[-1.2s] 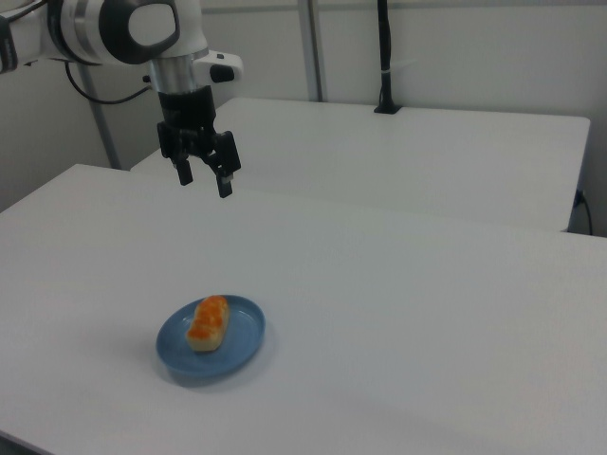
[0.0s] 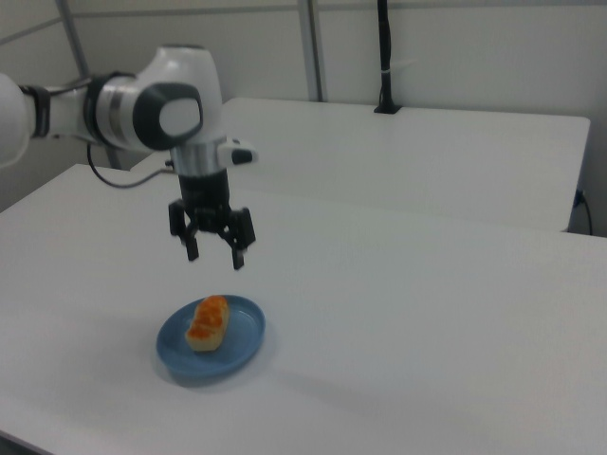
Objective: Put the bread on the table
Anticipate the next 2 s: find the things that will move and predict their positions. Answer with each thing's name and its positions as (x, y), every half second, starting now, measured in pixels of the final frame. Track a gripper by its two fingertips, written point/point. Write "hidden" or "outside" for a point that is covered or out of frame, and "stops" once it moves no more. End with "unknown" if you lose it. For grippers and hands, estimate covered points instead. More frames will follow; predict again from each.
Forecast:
golden bread loaf: (208, 323) (208, 323) (199, 293) (190, 260) (158, 252)
gripper: (237, 265)/(195, 258) (228, 313)/(185, 311) (228, 329)/(198, 329) (199, 272)/(186, 271) (160, 253)/(145, 251)

